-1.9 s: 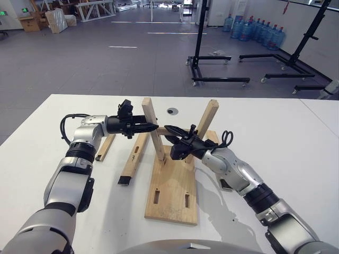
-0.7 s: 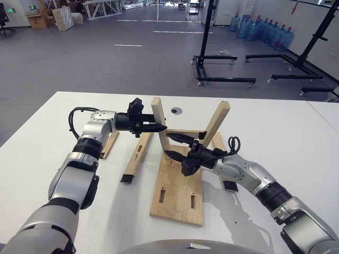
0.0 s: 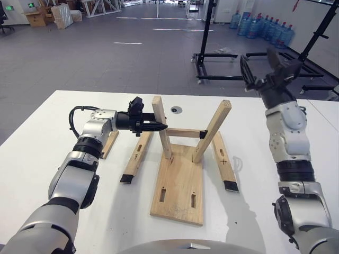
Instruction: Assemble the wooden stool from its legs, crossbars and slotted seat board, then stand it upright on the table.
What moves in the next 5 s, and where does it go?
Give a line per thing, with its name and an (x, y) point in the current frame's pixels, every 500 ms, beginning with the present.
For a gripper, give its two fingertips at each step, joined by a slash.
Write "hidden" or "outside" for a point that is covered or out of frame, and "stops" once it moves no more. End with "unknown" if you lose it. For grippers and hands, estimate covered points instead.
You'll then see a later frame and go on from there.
slotted wooden seat board: (179, 183) (179, 183) (178, 183) (177, 182) (176, 179) (174, 173) (174, 173) (174, 177) stops
wooden stool leg: (163, 127) (162, 128) (162, 128) (160, 128) (158, 126) (156, 121) (154, 121) (153, 126) stops
wooden stool leg: (212, 131) (211, 131) (210, 132) (208, 132) (207, 130) (205, 123) (202, 123) (199, 126) stops
short wooden crossbar: (186, 133) (186, 133) (185, 134) (183, 135) (182, 133) (180, 127) (178, 127) (175, 131) stops
short wooden crossbar: (110, 144) (109, 145) (109, 145) (107, 146) (105, 146) (103, 146) (103, 146) (103, 146) (103, 146) (103, 146) (101, 117)
left gripper: (168, 126)/(166, 118) (167, 127)/(165, 119) (167, 127)/(165, 119) (166, 129)/(164, 120) (166, 134)/(163, 124) (168, 145)/(164, 132) (146, 146)/(140, 138) (107, 140)/(100, 144) (105, 154)/(93, 154) (103, 154)/(93, 153) (101, 129)/(91, 128)
right gripper: (242, 55)/(269, 48) (222, 126)/(225, 126) (222, 122)/(225, 117) (218, 125)/(222, 119) (213, 127)/(217, 122) (206, 130)/(211, 124) (210, 126)/(217, 122) (222, 117)/(231, 116) (218, 119)/(226, 117) (218, 118)/(226, 116) (219, 133)/(223, 132)

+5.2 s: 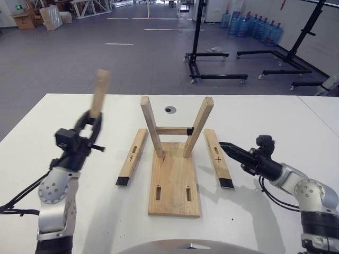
short wooden crossbar: (99, 97) (141, 113) (167, 121) (171, 117) (181, 119) (200, 128) (220, 138) (229, 138) (229, 136) (228, 135) (226, 138)
left gripper: (101, 113)/(90, 111) (138, 127)/(130, 121) (160, 134)/(153, 126) (161, 133)/(152, 123) (159, 132)/(148, 121) (152, 130)/(139, 120) (145, 128)/(131, 119) (145, 129)/(129, 121) stops
right gripper: (219, 143)/(222, 142) (186, 122)/(190, 121) (167, 107)/(173, 106) (172, 103)/(177, 103) (182, 105)/(188, 106) (200, 117)/(206, 118) (218, 128)/(225, 130) (226, 130)/(234, 132) (227, 127)/(235, 129) (224, 127)/(233, 128) (221, 131)/(231, 132)

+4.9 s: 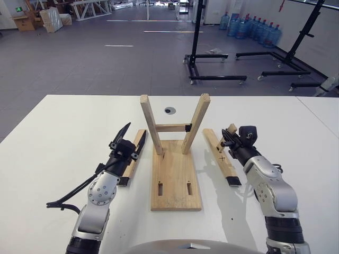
short wooden crossbar: (227, 138) (225, 138) (224, 137) (225, 136) (226, 136) (227, 136) (227, 135) (224, 136) (223, 137) (227, 128) (225, 118)
wooden leg marked 4: (221, 157) (222, 156) (223, 155) (223, 155) (223, 155) (223, 155) (222, 154) (222, 154) (222, 154) (220, 145) (207, 133)
left gripper: (146, 130)/(131, 122) (145, 130)/(130, 123) (144, 130)/(129, 123) (142, 130)/(127, 124) (142, 130)/(128, 124) (142, 130)/(128, 123) (143, 132)/(129, 125) (146, 137)/(131, 130) (146, 140)/(131, 133) (147, 139)/(132, 134) (150, 139)/(137, 133)
right gripper: (222, 130)/(231, 132) (220, 133)/(230, 134) (217, 136)/(230, 136) (217, 102)/(229, 100) (213, 100)/(224, 96) (224, 95)/(235, 93) (235, 108)/(248, 108) (231, 143)/(247, 142) (217, 156)/(233, 152) (213, 152)/(228, 148) (206, 144)/(218, 140)

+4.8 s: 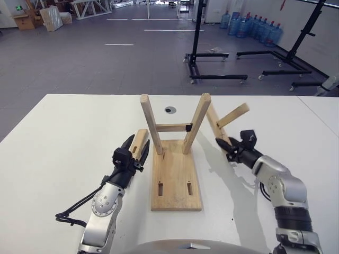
short wooden crossbar: (233, 115) (212, 121) (197, 123) (200, 117) (198, 124) (198, 132) (199, 141) (199, 146) (199, 148) (190, 138) (172, 139)
wooden leg marked 4: (220, 131) (187, 136) (163, 139) (167, 135) (166, 140) (166, 147) (166, 154) (167, 160) (168, 162) (161, 154) (139, 152)
left gripper: (149, 139)/(135, 134) (152, 139)/(142, 132) (155, 138)/(149, 132) (161, 140)/(154, 132) (162, 140)/(157, 133) (166, 144)/(161, 136) (171, 148)/(165, 138) (173, 150)/(168, 140) (173, 151)/(168, 142) (165, 144)/(161, 135) (146, 148)/(142, 135)
right gripper: (216, 138)/(229, 137) (191, 152)/(201, 144) (173, 160)/(180, 148) (178, 156)/(183, 142) (177, 162)/(180, 148) (176, 170)/(179, 154) (175, 177)/(178, 161) (177, 183)/(179, 166) (177, 184)/(179, 167) (176, 177)/(177, 160) (198, 169)/(196, 153)

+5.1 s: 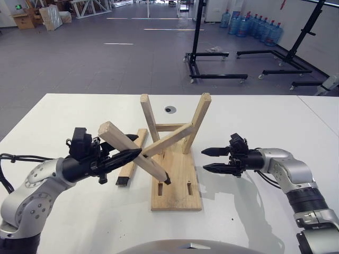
short wooden crossbar: (168, 140) (174, 151) (180, 163) (187, 176) (187, 182) stops
wooden leg marked 3: (132, 157) (132, 157) (132, 157) (133, 157) (132, 157) (132, 157) (133, 157) (117, 154) (139, 124) (163, 108) (174, 121)
wooden leg marked 4: (134, 152) (140, 157) (147, 163) (153, 174) (151, 181) stops
left gripper: (142, 150)/(139, 136) (148, 156)/(147, 142) (156, 165)/(156, 150) (163, 185)/(162, 165) (148, 189)/(141, 167) (135, 172)/(121, 162) (135, 169)/(121, 165) (120, 164)/(106, 163) (133, 148)/(120, 142) (149, 141)/(138, 130) (155, 152)/(146, 140)
right gripper: (203, 167)/(201, 152) (203, 166)/(203, 152) (203, 166)/(204, 153) (201, 170)/(202, 156) (202, 171)/(203, 158) (200, 172)/(204, 160) (198, 173)/(202, 161) (196, 170)/(200, 158) (200, 139)/(196, 130) (200, 115)/(191, 108) (193, 113)/(185, 106)

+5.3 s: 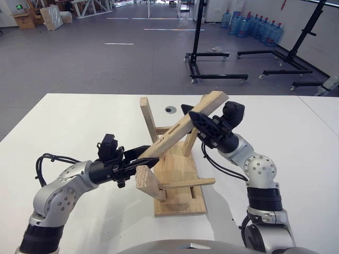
slotted wooden seat board: (177, 177) (177, 177) (177, 177) (177, 177) (177, 176) (174, 172) (171, 171) (168, 171) (164, 174) stops
wooden stool leg: (151, 127) (151, 127) (151, 127) (151, 127) (151, 126) (148, 124) (145, 123) (140, 124) (132, 126) stops
wooden stool leg: (197, 125) (197, 125) (197, 125) (197, 125) (196, 125) (192, 121) (189, 121) (184, 120) (175, 121) stops
short wooden crossbar: (174, 130) (174, 130) (174, 130) (174, 130) (173, 129) (169, 126) (166, 125) (162, 126) (154, 127) stops
short wooden crossbar: (186, 184) (186, 184) (186, 184) (186, 183) (186, 181) (183, 175) (179, 174) (177, 174) (173, 175) stops
wooden leg marked 3: (181, 129) (201, 145) (221, 161) (231, 161) (226, 166) (220, 167) (215, 167) (212, 167) (205, 165) stops
wooden leg marked 4: (150, 184) (150, 184) (150, 184) (150, 183) (150, 182) (147, 175) (144, 174) (142, 176) (138, 180) stops
left gripper: (159, 159)/(151, 146) (139, 152)/(129, 138) (119, 144)/(107, 129) (120, 147)/(106, 133) (122, 149)/(108, 135) (126, 150)/(111, 137) (136, 151)/(121, 137) (139, 149)/(124, 135) (145, 149)/(131, 135) (142, 150)/(126, 138) (131, 194)/(112, 178)
right gripper: (189, 112)/(181, 105) (204, 134)/(197, 124) (219, 156)/(213, 143) (227, 161)/(220, 145) (220, 169)/(214, 153) (213, 174)/(208, 156) (208, 174)/(203, 156) (203, 174)/(199, 155) (193, 172)/(189, 152) (197, 177)/(193, 153) (213, 200)/(210, 177)

